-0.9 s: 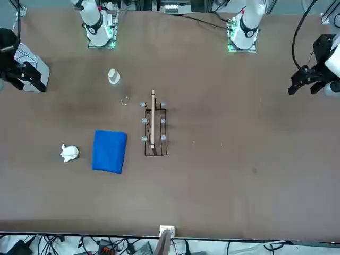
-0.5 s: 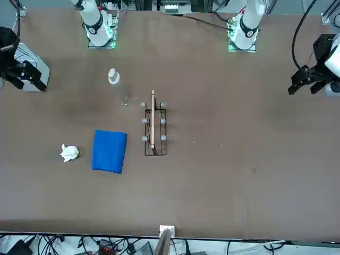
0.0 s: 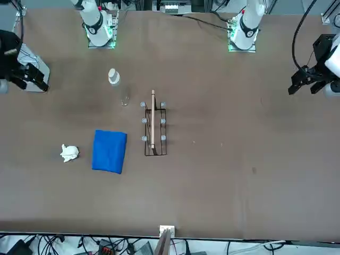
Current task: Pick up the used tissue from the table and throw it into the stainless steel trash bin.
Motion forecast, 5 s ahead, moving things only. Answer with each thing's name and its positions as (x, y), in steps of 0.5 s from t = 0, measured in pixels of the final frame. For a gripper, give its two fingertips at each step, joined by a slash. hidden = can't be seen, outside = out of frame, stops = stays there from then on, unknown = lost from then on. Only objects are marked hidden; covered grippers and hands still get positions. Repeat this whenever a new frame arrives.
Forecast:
crumpled white tissue: (70, 153) (70, 153) (70, 153) (70, 153) (70, 153) (70, 153) (70, 153) (70, 152) (50, 141) (22, 111) (13, 80)
left gripper: (47, 89)/(25, 88) (57, 112)/(37, 112) (56, 128)/(39, 135) (67, 138)/(53, 147) (72, 142)/(59, 152) (76, 146)/(64, 155) (76, 148)/(67, 155) (74, 148)/(69, 154) (54, 139)/(49, 144) (28, 113)/(24, 118) (20, 84)/(14, 88)

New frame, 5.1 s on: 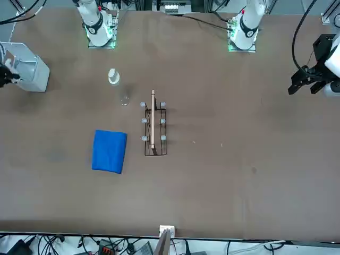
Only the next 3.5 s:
crumpled white tissue: (12, 72) (17, 67) (24, 69) (28, 76) (27, 76) (27, 76) (27, 76) hidden
left gripper: (19, 76)/(14, 81) (22, 67)/(17, 73) (24, 61)/(20, 72) (19, 62)/(13, 77) (13, 77)/(3, 93) (18, 97)/(1, 112) (31, 102)/(9, 112) (46, 98)/(22, 102)

